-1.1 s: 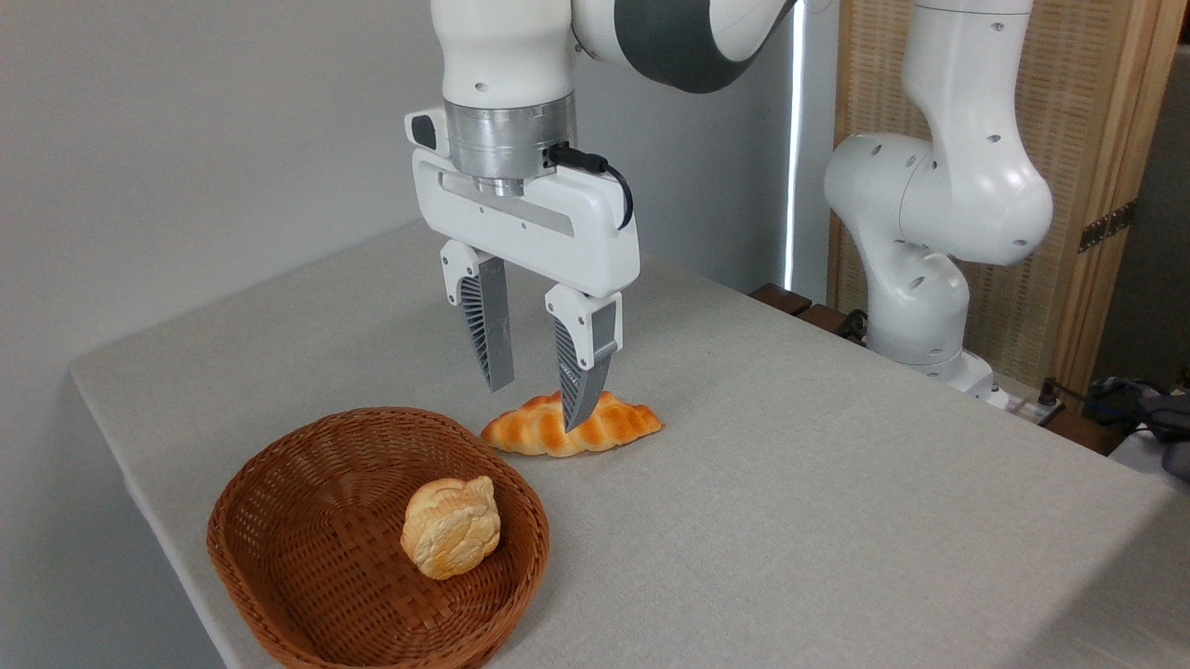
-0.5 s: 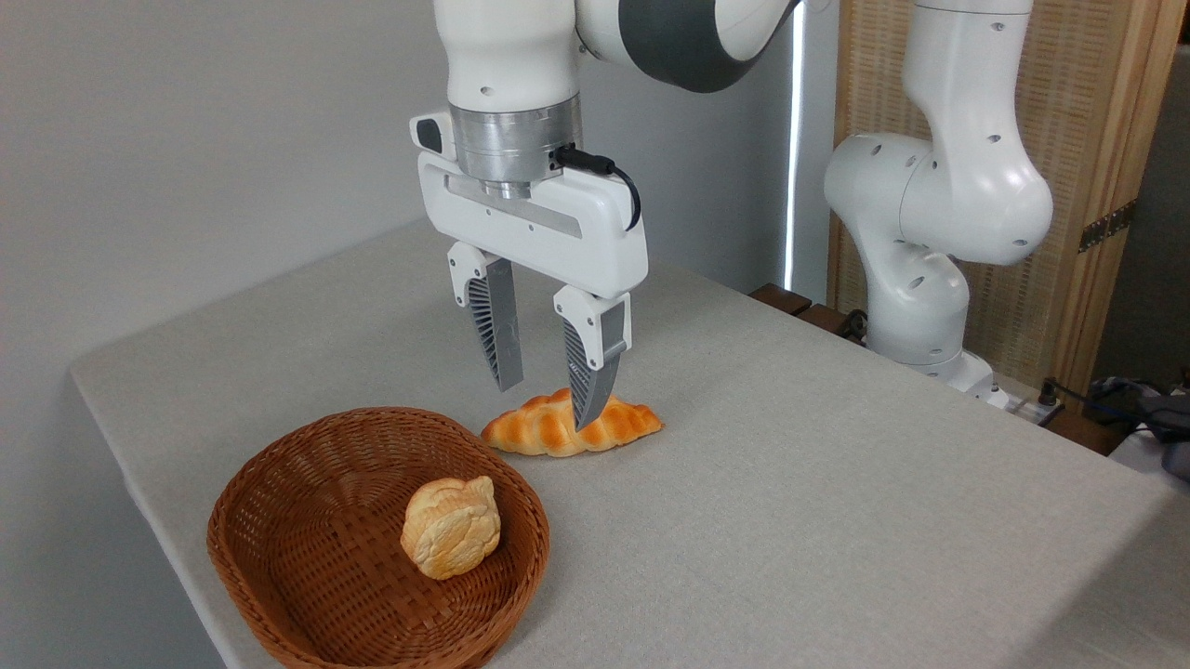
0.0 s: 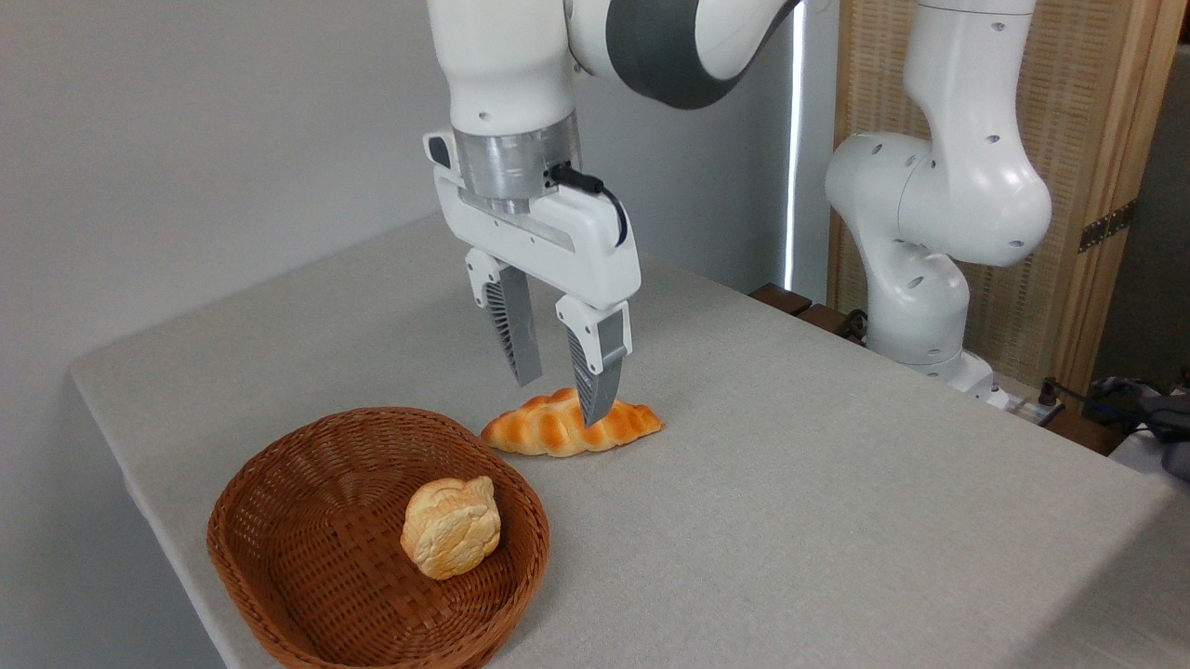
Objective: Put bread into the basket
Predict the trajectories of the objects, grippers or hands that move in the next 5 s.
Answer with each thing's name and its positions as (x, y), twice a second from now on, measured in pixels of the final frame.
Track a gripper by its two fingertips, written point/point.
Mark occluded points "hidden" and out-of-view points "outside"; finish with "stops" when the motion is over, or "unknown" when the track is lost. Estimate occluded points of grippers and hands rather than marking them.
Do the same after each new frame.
long golden croissant: (571, 426) (571, 426) (571, 426) (571, 426) (571, 426) (571, 426) (571, 426) (572, 423) (576, 412) (580, 401) (526, 372)
white gripper with grey fingers: (526, 383)/(591, 426) (575, 387)/(614, 431) (588, 387)/(606, 426) (581, 396)/(597, 435) (571, 402)/(585, 441) (570, 407)/(581, 438) (572, 411)/(579, 432) (574, 412)/(579, 425) (578, 399)/(583, 412) (582, 387)/(588, 400) (533, 357)/(537, 370)

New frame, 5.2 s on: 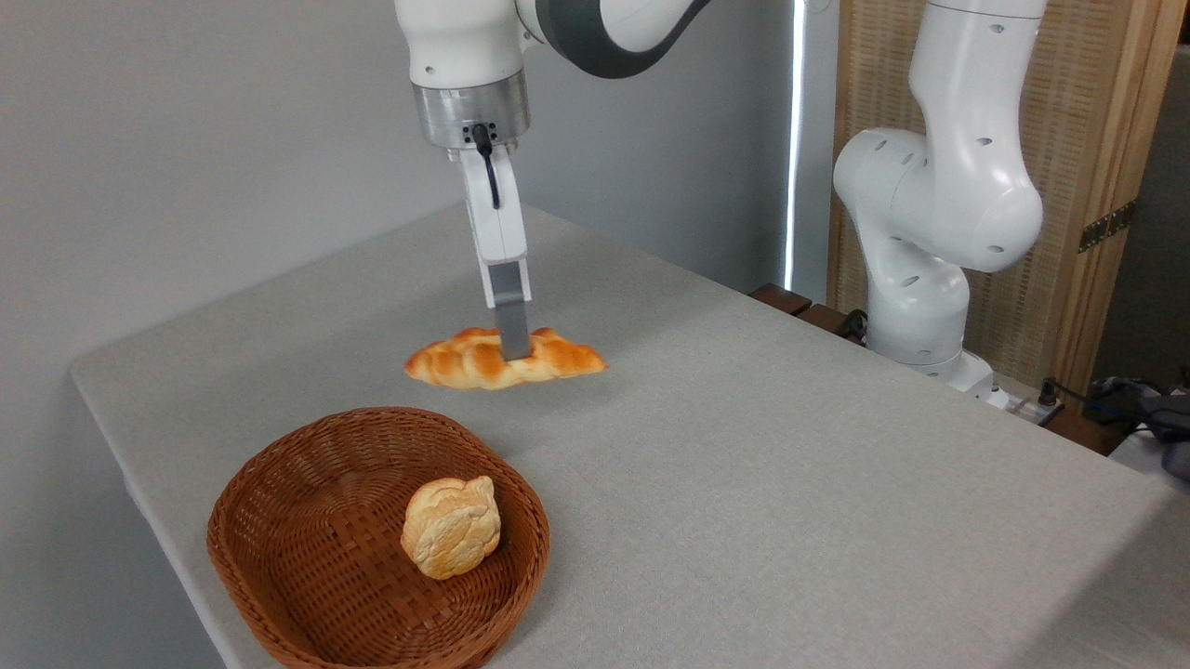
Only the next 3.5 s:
long golden croissant: (504, 361) (433, 400) (373, 444) (362, 475) (371, 511) (374, 526) stops
white gripper with grey fingers: (513, 346)/(517, 359) (445, 382)/(456, 398) (378, 421)/(400, 441) (361, 449)/(391, 470) (353, 453)/(398, 489) (339, 446)/(401, 497) (371, 426)/(439, 477) (432, 393)/(502, 439)

